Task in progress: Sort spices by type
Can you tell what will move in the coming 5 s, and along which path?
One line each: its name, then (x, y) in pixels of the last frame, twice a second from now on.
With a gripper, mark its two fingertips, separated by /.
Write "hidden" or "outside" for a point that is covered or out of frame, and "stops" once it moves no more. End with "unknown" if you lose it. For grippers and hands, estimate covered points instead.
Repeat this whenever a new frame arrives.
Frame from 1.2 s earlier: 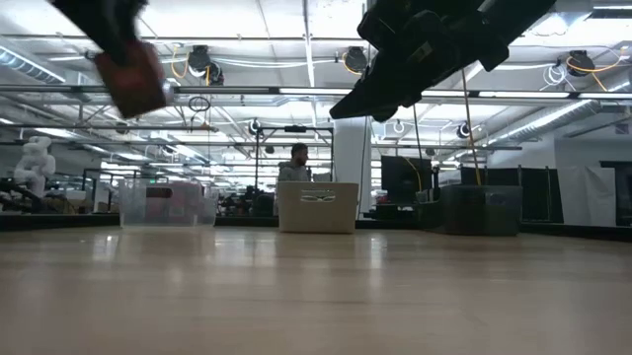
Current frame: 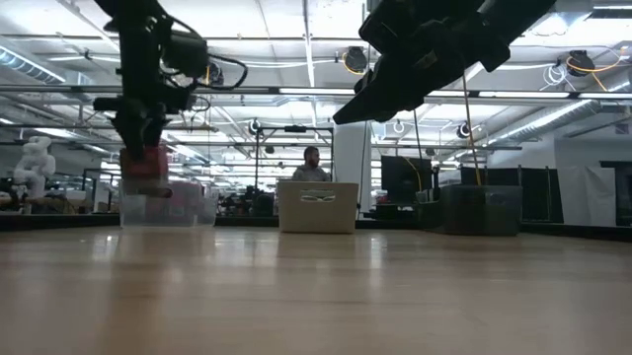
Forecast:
red spice container: (144, 169) (150, 181) (156, 192) (158, 202) stops
robot's left gripper: (152, 155)/(138, 158) (162, 174)/(150, 178) (171, 188)/(159, 193) (169, 189)/(155, 194) (178, 167)/(166, 173) (200, 120)/(199, 116) (253, 27)/outside (261, 27)/outside (218, 43)/(203, 17) (194, 67)/(178, 45) (182, 87)/(166, 69)
robot's right gripper: (334, 117)/(334, 117) (334, 117)/(334, 117) (334, 117)/(334, 117) (334, 117)/(334, 117) (334, 117)/(334, 117) (330, 110)/(330, 110) (314, 67)/(314, 67) (379, 17)/(379, 17) (419, 58)/(419, 58) (446, 81)/(446, 81) (464, 100)/(464, 100)

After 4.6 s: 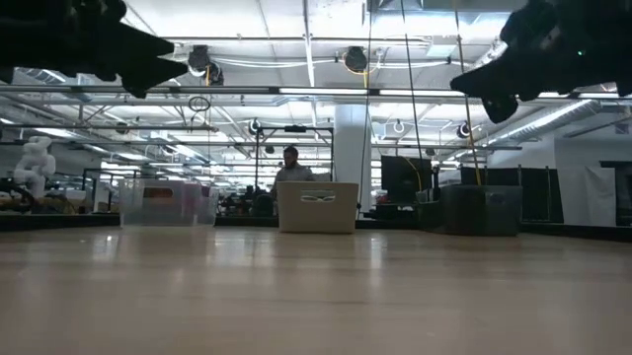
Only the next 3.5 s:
robot's left gripper: (190, 70)/(175, 49) (180, 93)/(164, 73) (180, 105)/(167, 84) (180, 111)/(170, 92) stops
robot's right gripper: (450, 81)/(450, 81) (466, 104)/(466, 104) (469, 139)/(469, 139) (471, 155)/(471, 155) stops

